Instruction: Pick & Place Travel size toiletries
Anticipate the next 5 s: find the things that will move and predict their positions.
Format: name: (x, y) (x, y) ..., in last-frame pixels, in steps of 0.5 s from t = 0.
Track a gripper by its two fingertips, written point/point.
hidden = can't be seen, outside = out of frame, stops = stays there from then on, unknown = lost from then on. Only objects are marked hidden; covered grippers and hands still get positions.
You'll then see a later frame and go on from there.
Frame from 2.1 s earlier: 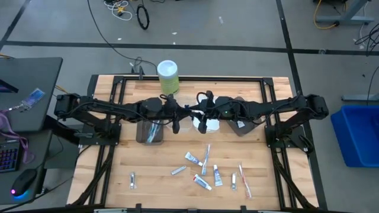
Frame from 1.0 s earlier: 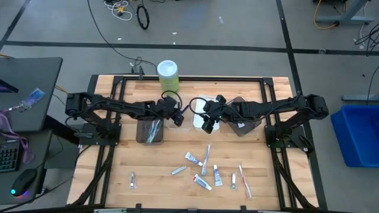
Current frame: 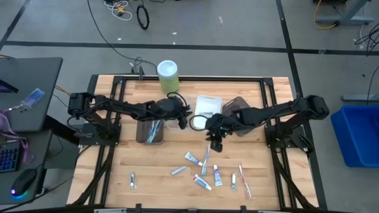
silver nail clipper: (178, 170) (178, 170) (178, 170) (178, 170) (181, 170) (188, 153) (200, 116) (204, 115) (205, 124) stops
robot's left gripper: (190, 109)/(192, 112) (195, 137)/(195, 142) (182, 157)/(182, 164) (178, 168)/(179, 176) (178, 169)/(179, 174) (187, 148)/(187, 150) (201, 109)/(202, 111) (206, 108)/(207, 110) (206, 109)/(207, 114) (186, 104)/(187, 110) (176, 118)/(176, 123)
robot's right gripper: (206, 140)/(207, 136) (209, 154)/(208, 148) (206, 152)/(205, 146) (204, 152)/(204, 147) (202, 149)/(201, 142) (219, 143)/(218, 139) (234, 118)/(235, 113) (224, 120)/(225, 115) (220, 123)/(221, 116) (215, 137)/(214, 128) (219, 170)/(213, 163)

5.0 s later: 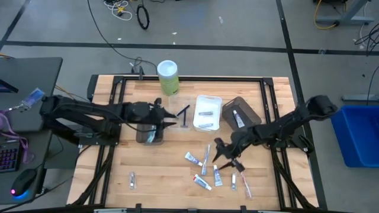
blue and white toothpaste tube: (217, 176) (217, 176) (216, 176) (214, 168) (235, 126) hidden (244, 121) stops
wrapped blue toothbrush: (206, 160) (206, 160) (206, 160) (206, 160) (206, 160) (206, 160) (206, 160) (206, 160) (206, 160) (204, 160) (200, 146)
robot's left gripper: (176, 118)/(176, 123) (177, 127)/(176, 133) (177, 128)/(176, 134) (177, 128)/(176, 134) (177, 126)/(177, 132) (177, 124)/(177, 129) stops
robot's right gripper: (219, 170)/(213, 163) (219, 180)/(212, 173) (217, 179)/(212, 175) (214, 172)/(213, 170) (231, 122)/(232, 121) (238, 116)/(240, 114) (229, 116)/(233, 112) (212, 150)/(209, 142) (209, 160)/(205, 153) (209, 160)/(208, 159) (205, 148)/(205, 148)

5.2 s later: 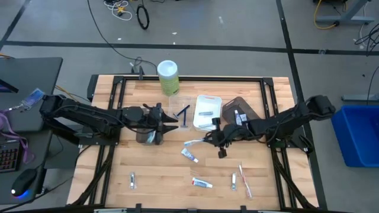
wrapped blue toothbrush: (199, 141) (200, 135) (202, 128) (199, 127) (195, 128) (194, 128) (182, 122) (165, 116) (142, 118) (150, 126) (151, 127)
robot's left gripper: (178, 121)/(179, 127) (186, 125)/(186, 130) (192, 122)/(193, 132) (190, 122)/(191, 131) (190, 125)/(191, 132) (190, 126)/(191, 130) (187, 124)/(188, 128) (159, 114)/(161, 117) (138, 116)/(142, 119) (152, 128)/(155, 133) (166, 119)/(169, 125)
robot's right gripper: (203, 140)/(203, 139) (202, 129)/(202, 128) (203, 128)/(203, 127) (202, 132)/(202, 131) (201, 131)/(201, 130) (201, 131)/(201, 130) (201, 128)/(202, 123) (201, 129)/(203, 121) (202, 129)/(203, 121) (202, 130)/(204, 122) (205, 144)/(204, 137)

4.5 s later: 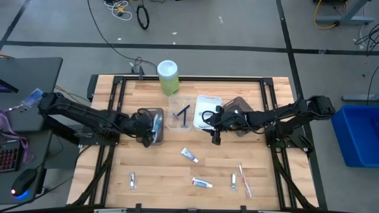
silver nail clipper: (234, 182) (234, 182) (234, 182) (234, 182) (230, 179) (221, 169) (208, 125) (204, 118) stops
robot's left gripper: (152, 128)/(155, 133) (166, 119)/(169, 125) (168, 116)/(170, 122) (171, 117)/(173, 123) (172, 120)/(175, 126) stops
robot's right gripper: (202, 130)/(204, 122) (205, 144)/(204, 137) (231, 175)/(227, 168) (236, 181)/(229, 175) (231, 183)/(226, 179) (221, 172)/(220, 171) (207, 119)/(208, 117) (205, 114)/(206, 111) (197, 128)/(198, 120) (191, 154)/(192, 145) (189, 157)/(191, 149)

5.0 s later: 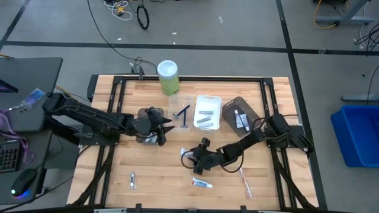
blue and white toothpaste tube: (189, 154) (195, 149) (218, 131) (239, 116) hidden (240, 115) stops
wrapped pink toothbrush: (245, 181) (245, 181) (245, 181) (245, 181) (245, 181) (245, 181) (245, 181) (246, 179) (235, 163) (215, 140) (204, 126)
robot's left gripper: (172, 121)/(175, 126) (172, 121)/(175, 126) (172, 121)/(175, 126) (171, 118)/(174, 123) (171, 118)/(174, 123) (171, 117)/(174, 123) (170, 115)/(173, 120) (170, 115)/(173, 120) (171, 114)/(174, 119) (179, 121)/(182, 126) (200, 124)/(202, 130)
robot's right gripper: (189, 157)/(191, 149) (191, 156)/(191, 153) (222, 124)/(223, 121) (240, 117)/(244, 115) (226, 117)/(232, 112) (219, 154)/(221, 149) (243, 173)/(248, 168) (241, 174)/(245, 169) (225, 165)/(225, 165) (204, 126)/(204, 125) (202, 127)/(202, 126)

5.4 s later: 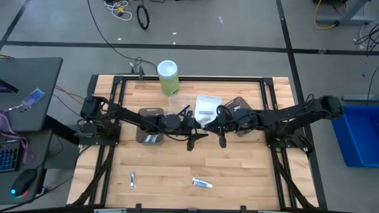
wrapped pink toothbrush: (204, 127) (203, 126) (196, 126) (176, 124) (152, 121) stops
robot's left gripper: (207, 129)/(208, 135) (208, 128)/(209, 132) (206, 131)/(206, 132) (176, 118)/(177, 119) (153, 118)/(155, 119) (153, 120)/(157, 123) (167, 115)/(171, 118) (180, 129)/(182, 133) (175, 151)/(176, 156) stops
robot's right gripper: (203, 128)/(203, 127) (202, 127)/(202, 126) (204, 127)/(205, 122) (206, 127)/(207, 120) (206, 127)/(207, 120) (205, 131)/(206, 124) (198, 156)/(197, 148) (199, 179)/(198, 170) (208, 179)/(208, 171) (210, 184)/(209, 175) (208, 189)/(207, 181)

